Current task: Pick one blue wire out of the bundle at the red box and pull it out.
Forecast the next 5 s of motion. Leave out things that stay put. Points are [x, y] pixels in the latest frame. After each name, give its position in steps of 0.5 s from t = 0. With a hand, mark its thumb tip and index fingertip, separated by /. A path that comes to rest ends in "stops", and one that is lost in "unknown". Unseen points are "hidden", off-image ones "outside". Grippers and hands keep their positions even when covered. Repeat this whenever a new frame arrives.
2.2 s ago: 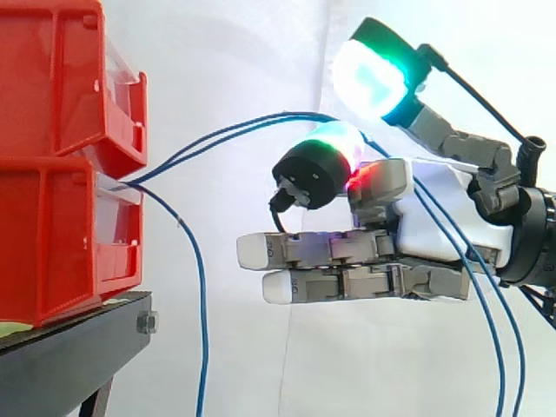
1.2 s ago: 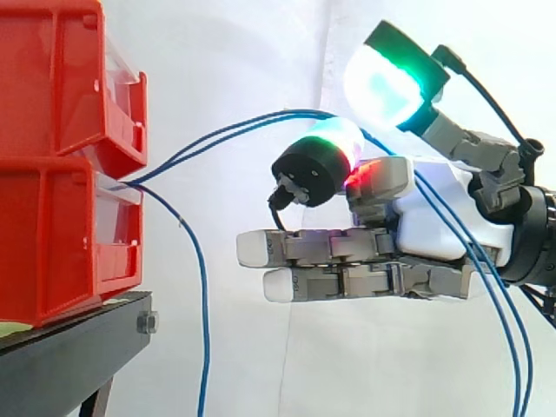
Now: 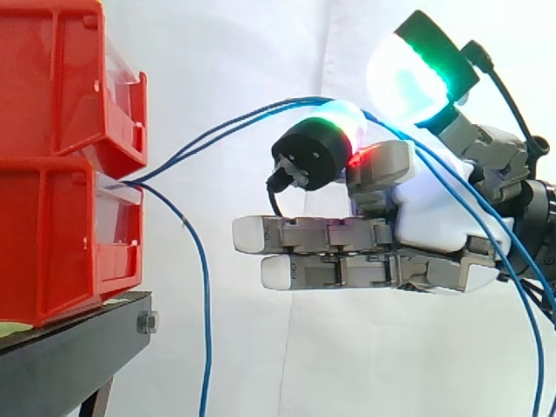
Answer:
blue wire: [396, 132] [384, 134] [380, 135] [377, 136] [380, 137] [383, 138] [386, 138] [387, 136] stops
blue wire: [400, 134] [393, 137] [387, 138] [382, 138] [385, 139] [388, 139] [391, 140] stops
five-fingered robot hand: [382, 98]/[351, 112] [341, 78]/[342, 114] [340, 79]/[334, 113] [338, 80]/[325, 112] [341, 78]/[328, 114] [345, 77]/[331, 116] [351, 77]/[334, 117] [370, 82]/[338, 115] [356, 82]/[339, 115] [353, 91]/[344, 114] [360, 99]/[347, 114]

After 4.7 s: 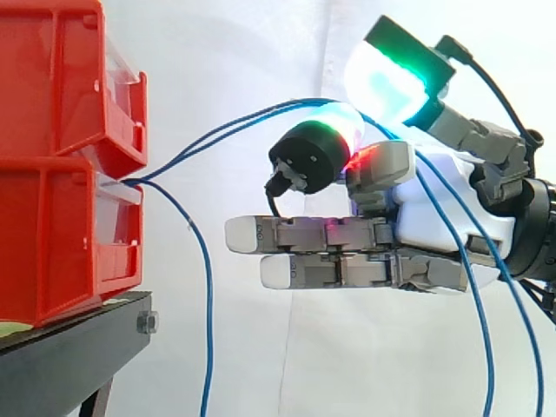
blue wire: [385, 133] [385, 133] [385, 133] [384, 133] [382, 132] [382, 132] [389, 133] [386, 133] [391, 132] [396, 130] [397, 130]
blue wire: [394, 137] [395, 137] [396, 137] [395, 136] [390, 135] [388, 133] [393, 132] [394, 136] [394, 132] [394, 128] [394, 126]
five-fingered robot hand: [360, 98]/[347, 114] [361, 99]/[347, 114] [362, 99]/[347, 114] [361, 100]/[347, 114] [351, 98]/[346, 115] [351, 98]/[346, 115] [373, 100]/[345, 115] [347, 96]/[346, 116] [359, 97]/[349, 116] [371, 98]/[352, 115] [375, 97]/[353, 114]

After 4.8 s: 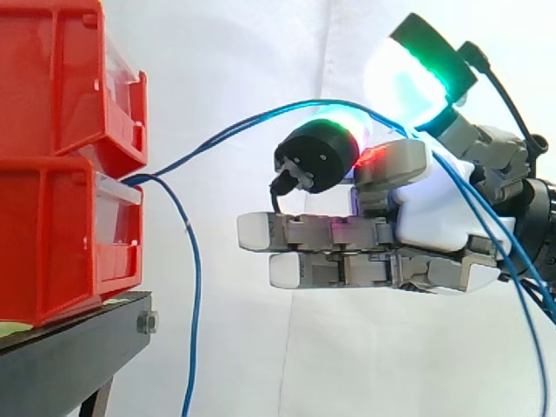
blue wire: [399, 129] [395, 131] [392, 132] [388, 133] [382, 136] [375, 139] [364, 136] [352, 133] [342, 130] stops
blue wire: [394, 125] [394, 127] [393, 129] [392, 131] [389, 132] [382, 139] [337, 188] [291, 237] [254, 276] stops
five-fingered robot hand: [379, 99]/[354, 115] [369, 95]/[350, 114] [358, 91]/[346, 113] [350, 90]/[343, 113] [349, 99]/[344, 112] [347, 109]/[347, 122] [403, 107]/[399, 120] [460, 105]/[451, 118] [506, 104]/[493, 116] stops

